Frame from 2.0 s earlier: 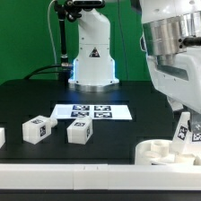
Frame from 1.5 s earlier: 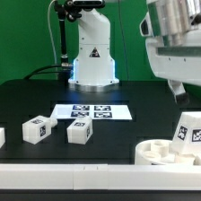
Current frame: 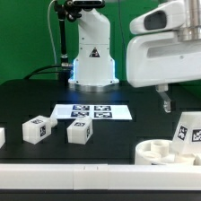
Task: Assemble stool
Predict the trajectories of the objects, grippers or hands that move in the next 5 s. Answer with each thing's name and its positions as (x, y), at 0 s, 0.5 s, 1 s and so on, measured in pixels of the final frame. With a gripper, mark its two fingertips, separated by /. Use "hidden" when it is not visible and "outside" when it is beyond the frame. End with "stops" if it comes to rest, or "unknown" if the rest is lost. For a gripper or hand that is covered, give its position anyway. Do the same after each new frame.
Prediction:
white stool leg: (189, 134) (189, 134) (189, 134) (189, 134) (189, 134) (189, 135) (189, 135) (188, 136) (187, 137) (187, 137) (186, 137)
gripper: (176, 110)/outside (183, 110)/outside (187, 112)/(199, 105) (194, 116)/(185, 109) (197, 127)/(174, 119) (190, 126)/(179, 121) (188, 126)/(180, 121) (182, 126)/(183, 122) (177, 125)/(189, 123) (176, 125)/(194, 123) (174, 124)/(196, 124)

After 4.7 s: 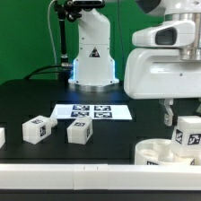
white stool leg: (187, 138) (185, 137) (182, 137) (182, 137) (182, 135) (181, 134) stops
gripper: (175, 125)/(195, 124) (175, 125)/(197, 125) (180, 123)/(199, 125) (185, 122)/(199, 126) (194, 123)/(198, 127) (197, 121)/(197, 129) outside (190, 105)/outside (185, 106)/outside (183, 107)/outside (180, 111)/outside

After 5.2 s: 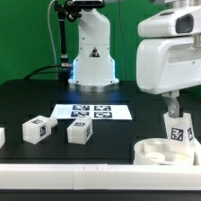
white stool leg: (180, 133) (180, 133) (181, 133) (182, 134) (184, 134) (186, 134) (187, 134) (189, 135) (190, 136) (189, 137) (186, 136)
round white stool seat: (164, 155) (164, 155) (164, 155) (164, 155) (164, 155) (164, 155) (164, 155) (165, 155) (165, 154) (163, 151) (160, 150)
gripper: (180, 116)/outside (175, 124)/outside (179, 124)/(194, 119) (179, 124)/(194, 120) (177, 123)/(197, 121) (179, 121)/(199, 122) (180, 120)/(199, 123) (182, 120)/(195, 124) (186, 121)/(191, 125) (190, 120)/(187, 125) (194, 120)/(186, 125)

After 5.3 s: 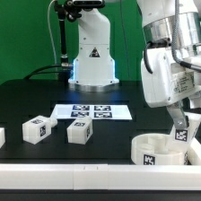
gripper: (196, 119)/(185, 126) (182, 105)/(178, 111) (180, 112)/(181, 119) (127, 119)/(136, 127) (110, 122)/(130, 130) (96, 126)/(124, 130) (83, 130)/(121, 131) (70, 134)/(106, 135) (51, 135)/(84, 137) (54, 134)/(85, 136) (62, 131)/(92, 133)

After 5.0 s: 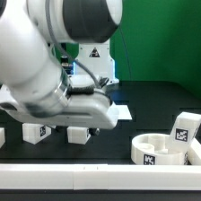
white stool leg: (80, 130) (80, 130) (80, 130) (82, 128) (95, 122) (102, 120) (113, 108) (116, 111) (118, 115) (121, 118) (124, 120)
gripper: (62, 131)/(92, 133) (61, 127)/(89, 131) (64, 129)/(86, 132) (69, 129)/(84, 131) (90, 112)/(106, 114) (89, 116)/(105, 119) (105, 98)/(123, 99) (106, 103)/(125, 104) (105, 107)/(126, 107) (113, 103)/(134, 104) (113, 105)/(135, 106)

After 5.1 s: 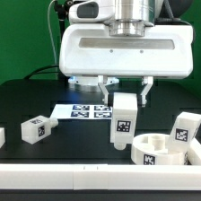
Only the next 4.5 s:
white stool leg: (124, 121) (122, 121) (126, 119) (138, 117) (151, 117) (149, 121) (149, 124) (147, 124) (148, 124) (146, 124)
gripper: (113, 105)/(135, 106) (111, 104)/(133, 104) (113, 104)/(134, 105) (138, 99)/(159, 99) (142, 101)/(162, 101) (139, 106)/(159, 106) (140, 110)/(160, 110) (138, 109)/(158, 110) (138, 110)/(158, 110) (130, 109)/(168, 110)

